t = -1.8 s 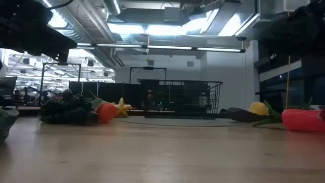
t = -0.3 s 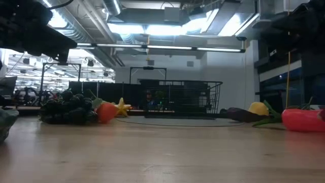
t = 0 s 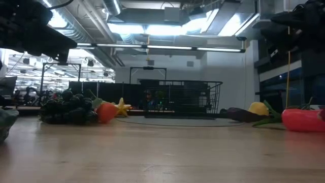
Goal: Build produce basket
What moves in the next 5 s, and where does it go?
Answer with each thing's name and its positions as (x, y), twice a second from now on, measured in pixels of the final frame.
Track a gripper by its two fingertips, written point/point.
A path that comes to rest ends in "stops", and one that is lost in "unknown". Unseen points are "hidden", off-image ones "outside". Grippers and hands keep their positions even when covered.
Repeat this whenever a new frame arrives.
robot's left gripper: (75, 44)/(74, 43) (75, 44)/(74, 43) (76, 44)/(75, 43) (79, 39)/(77, 38) (79, 18)/(78, 17) (82, 21)/(82, 21) stops
robot's right gripper: (270, 20)/(260, 31) (270, 21)/(260, 32) (270, 19)/(261, 29) (265, 1)/(258, 11) outside (240, 34)/(243, 36) (253, 57)/(258, 58) (253, 83)/(254, 82) (261, 106)/(258, 105) (258, 114)/(255, 113) (263, 113)/(262, 113)

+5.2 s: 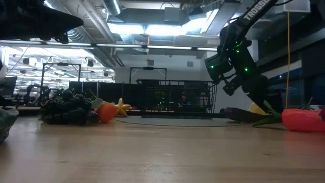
dark purple eggplant: (245, 115) (245, 115) (245, 115) (245, 115) (245, 115) (245, 115) (243, 114) (241, 106) (189, 49) (184, 47) (171, 112)
robot's right gripper: (268, 112)/(267, 111) (272, 107)/(270, 105) (265, 106)/(265, 105) (259, 108)/(257, 107) (253, 109)/(251, 108) (260, 121)/(256, 117) (257, 122)/(258, 121) (254, 109)/(254, 109) (191, 56)/(191, 56) (187, 51)/(190, 49) (195, 53)/(200, 49)

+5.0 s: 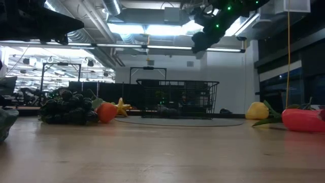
yellow pear: (258, 111) (258, 111) (258, 111) (261, 111) (273, 111) (275, 110) (270, 110) (273, 110) (276, 110) stops
robot's right gripper: (195, 53)/(200, 49) (226, 75)/(233, 72) (238, 90)/(246, 87) (247, 106)/(254, 100) (257, 111)/(264, 106) (255, 113)/(260, 110) (253, 113)/(258, 113) (248, 113)/(251, 113) (254, 112)/(257, 112) (261, 109)/(263, 110) (252, 110)/(255, 110)

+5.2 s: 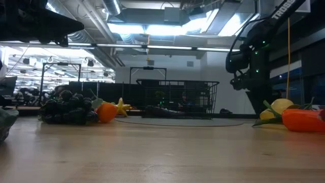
yellow pear: (278, 110) (281, 110) (283, 110) (274, 109) (247, 109) (247, 110) (250, 110) (244, 110) (237, 110) (250, 111) (263, 111)
robot's right gripper: (257, 114)/(260, 115) (262, 119)/(264, 120) (263, 120)/(263, 120) (257, 107)/(257, 107) (238, 74)/(238, 74) (222, 39)/(222, 39) (227, 56)/(230, 54) (221, 91)/(229, 90) (224, 100)/(234, 100) (253, 111)/(262, 109) (254, 110)/(262, 105)

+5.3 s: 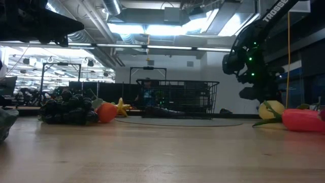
dark purple eggplant: (166, 112) (166, 112) (166, 112) (166, 112) (166, 112) (166, 112) (166, 112) (166, 112) (166, 112) (166, 111) (173, 112)
yellow pear: (271, 111) (269, 111) (251, 111) (245, 111) (244, 111) (242, 111) (234, 99) (223, 78) (189, 55) (182, 95) (192, 108)
robot's right gripper: (266, 104)/(274, 97) (290, 104)/(299, 96) (250, 111)/(260, 108) (246, 115)/(256, 113) (250, 120)/(257, 118) (253, 120)/(254, 119) (256, 110)/(256, 110) (234, 68)/(234, 68) (194, 40)/(194, 40) (183, 56)/(184, 56) (200, 51)/(203, 52)

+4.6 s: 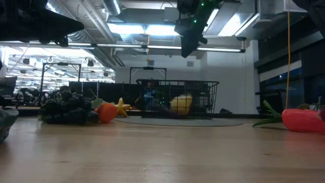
dark purple eggplant: (167, 111) (173, 112) stops
yellow pear: (181, 105) (193, 108) stops
robot's left gripper: (83, 25)/(82, 25) (83, 25)/(82, 25) (83, 25)/(82, 25) (87, 25)/(86, 24) (86, 21)/(85, 19) (84, 18)/(84, 16) (85, 18)/(84, 17) (86, 22)/(86, 21) (92, 14)/(92, 12) (96, 21)/(95, 19) (96, 21)/(96, 20)
robot's right gripper: (183, 56)/(184, 56) (210, 50)/(214, 51) (219, 54)/(221, 55) (228, 75)/(228, 76) (255, 78)/(254, 79) (252, 42)/(250, 46) (237, 33)/(235, 35) (255, 47)/(257, 45) (285, 68)/(288, 67) (319, 85)/(322, 83) (317, 87)/(318, 86)

